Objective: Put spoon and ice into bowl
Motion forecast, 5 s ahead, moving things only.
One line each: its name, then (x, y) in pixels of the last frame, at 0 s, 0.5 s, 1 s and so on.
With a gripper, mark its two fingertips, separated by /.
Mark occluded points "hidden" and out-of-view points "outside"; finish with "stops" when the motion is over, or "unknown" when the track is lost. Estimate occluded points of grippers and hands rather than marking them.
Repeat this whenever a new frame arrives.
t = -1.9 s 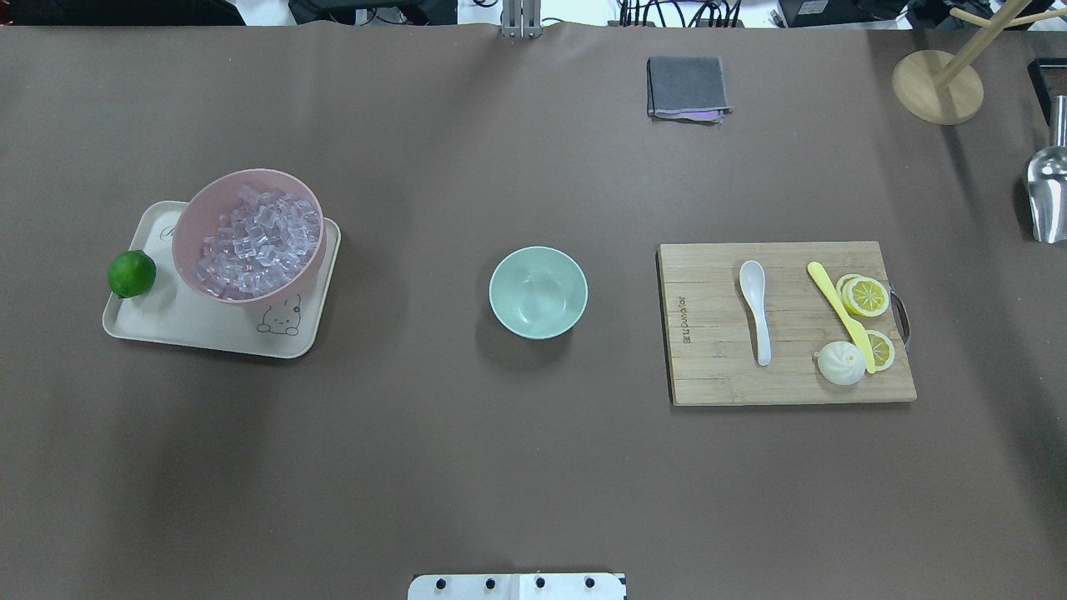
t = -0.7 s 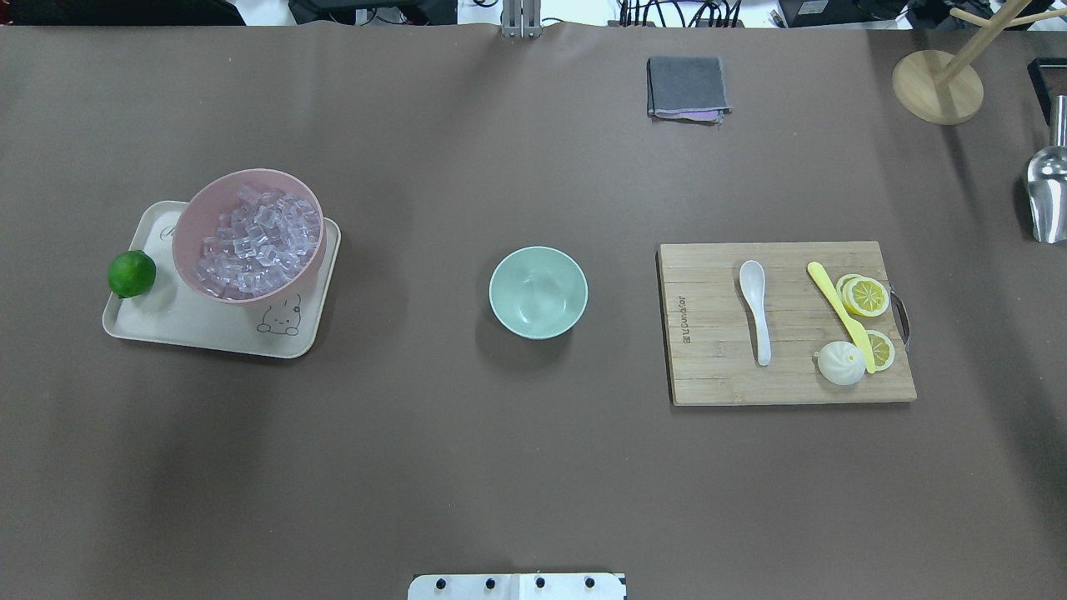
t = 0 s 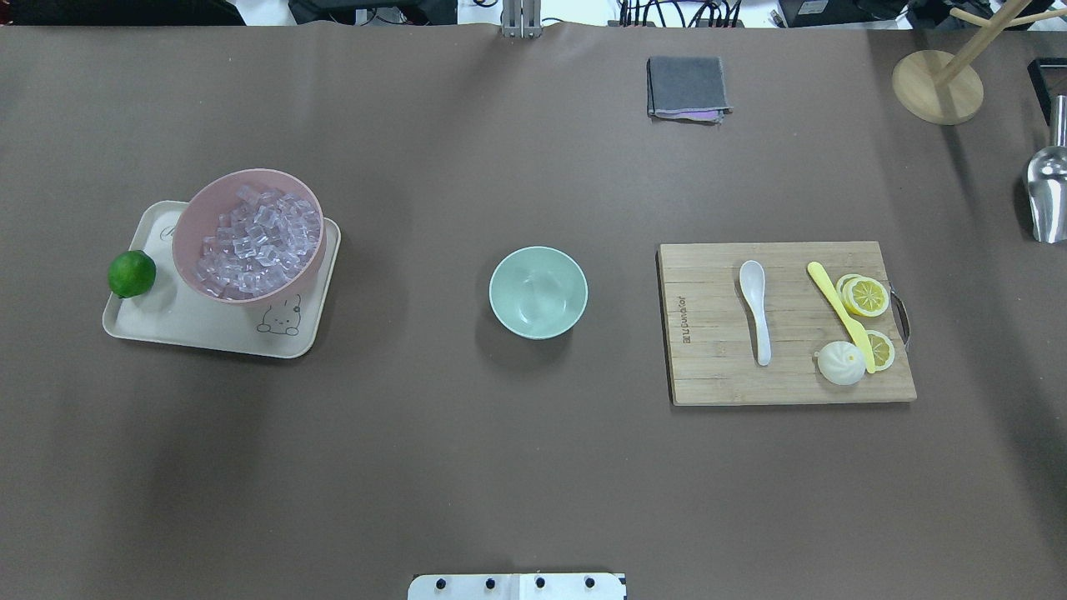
robot's left gripper: outside outside outside outside outside outside outside/(54, 171) (162, 166)/(210, 189) (195, 182)/(247, 204) (220, 200)/(258, 216) (235, 198)/(267, 211)
robot's right gripper: outside outside outside outside outside outside outside outside outside (1056, 198)/outside (1024, 205)/outside

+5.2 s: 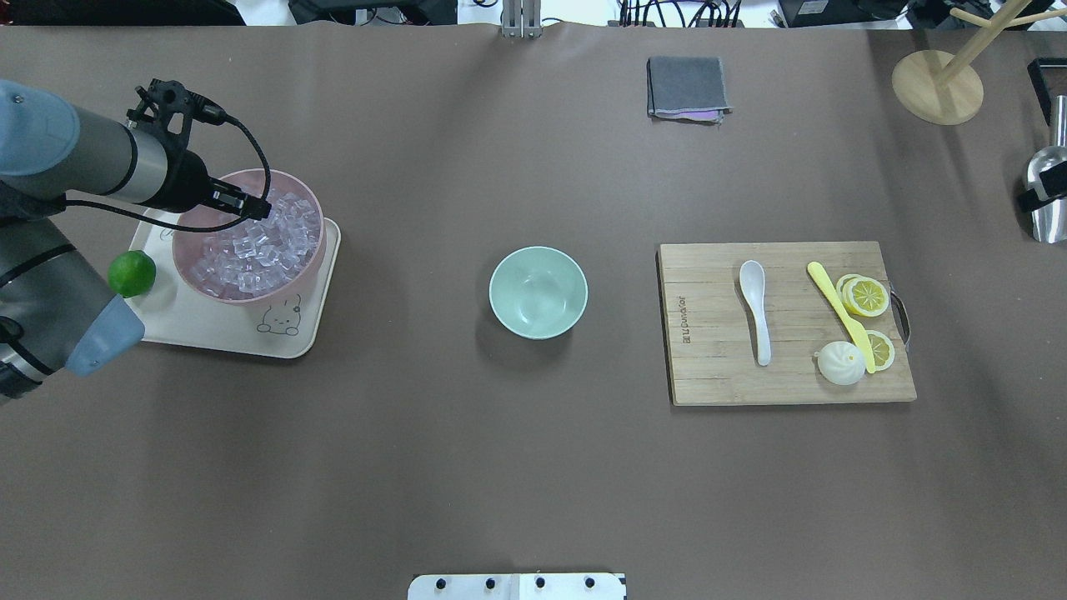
clear ice cube: (270, 237) (270, 237) (270, 237) (270, 237) (269, 232) (267, 216) (265, 199) (354, 198) (405, 203) (432, 223) (431, 224)
robot's left gripper: (238, 197)/(270, 210) (242, 202)/(274, 215) (251, 220)/(282, 232) (253, 225)/(277, 234) (260, 224)/(274, 229) (253, 195)/(268, 200) (273, 176)/(289, 179) (361, 171)/(377, 171) (408, 200)/(424, 199) (423, 211)/(439, 211) (422, 212)/(438, 212)
robot's right gripper: (1014, 206)/outside (990, 206)/(1049, 202) (983, 203)/(1041, 198) (980, 202)/(1039, 198) (971, 200)/(1030, 196) (914, 204)/(976, 204) (842, 236)/(903, 240) (771, 281)/(833, 285) (743, 310)/(799, 309) (745, 322)/(780, 321) (749, 319)/(763, 318)

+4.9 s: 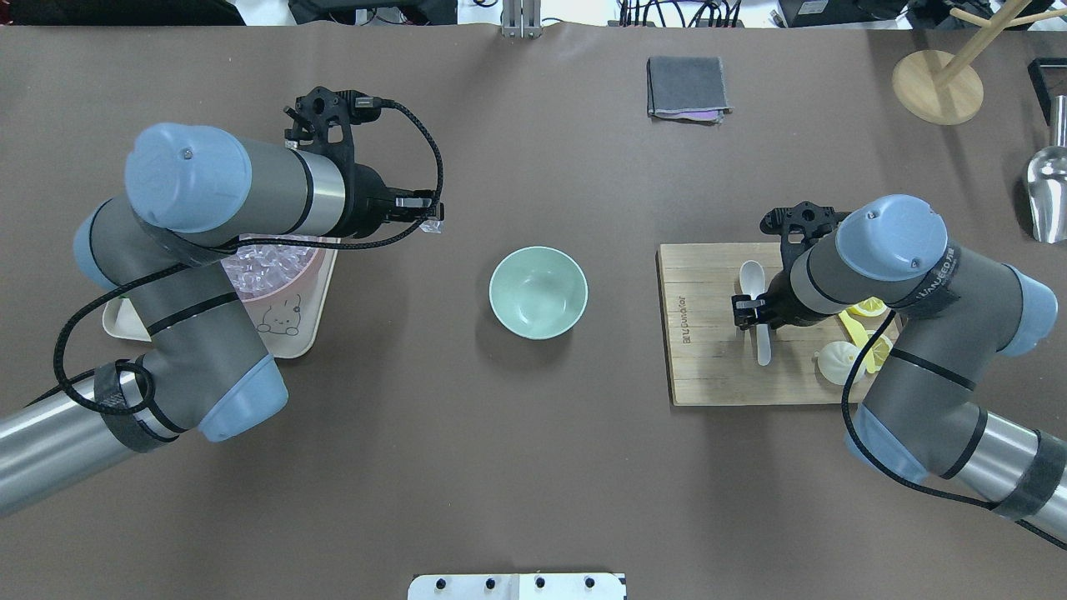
white ceramic spoon: (757, 305) (756, 294) (747, 264) (725, 246) (705, 257) (665, 273) (606, 289) (556, 299) (533, 306) stops
clear ice cube: (432, 223) (436, 230) (490, 262) (555, 283) hidden (533, 305) stops
robot's left gripper: (422, 212)/(438, 212) (423, 213)/(439, 213) (489, 260)/(505, 260) (538, 264)/(555, 264) (525, 265)/(560, 264) (462, 228)/(525, 232) (284, 132)/(346, 147) (80, 71)/(142, 94) (35, 64)/(97, 86) (32, 67)/(94, 87) (22, 79)/(83, 103)
robot's right gripper: (745, 321)/(767, 320) (751, 310)/(763, 310) (735, 275)/(747, 275) (717, 262)/(729, 262) (704, 270)/(716, 271) (672, 281)/(685, 282) (598, 307)/(611, 308) (542, 310)/(555, 311) (523, 311)/(538, 311) (517, 292)/(577, 296) (658, 264)/(725, 254)

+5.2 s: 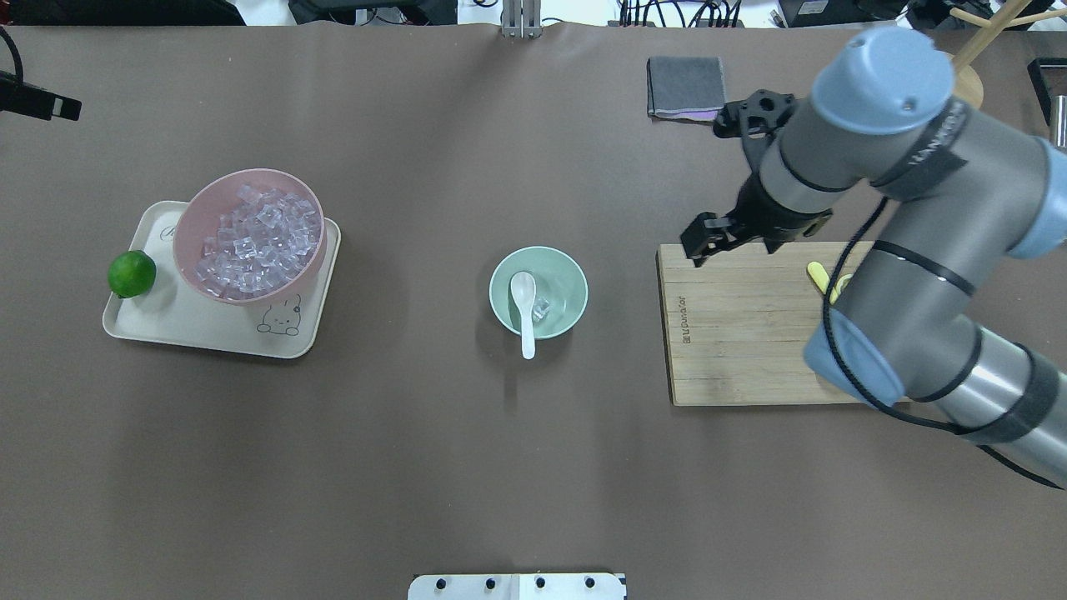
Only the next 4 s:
robot's left gripper: (15, 91)/(74, 116) outside/(35, 151) outside outside outside outside outside stops
robot's right gripper: (720, 259)/(786, 245) (844, 231)/(914, 219) (985, 199)/(1057, 184) outside outside outside stops

